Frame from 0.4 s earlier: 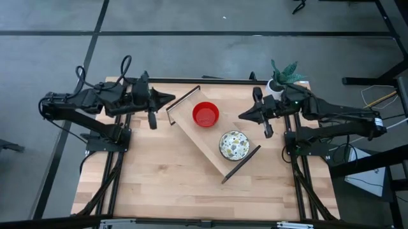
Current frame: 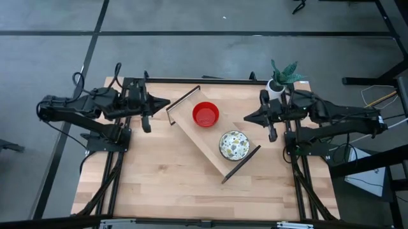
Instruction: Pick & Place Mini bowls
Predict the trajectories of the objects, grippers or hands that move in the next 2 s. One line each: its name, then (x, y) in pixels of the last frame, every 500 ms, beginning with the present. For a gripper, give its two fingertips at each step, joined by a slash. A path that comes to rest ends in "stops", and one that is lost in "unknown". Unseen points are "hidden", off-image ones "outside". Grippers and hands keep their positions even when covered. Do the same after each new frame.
robot's left gripper: (171, 102)/(171, 102) (162, 105)/(162, 105) (160, 110)/(160, 110) (160, 114)/(160, 114) (161, 118)/(161, 118)
robot's right gripper: (244, 118)/(244, 118) (249, 118)/(249, 118) (255, 118)/(255, 118) (253, 123)/(253, 123) (257, 128)/(257, 128)

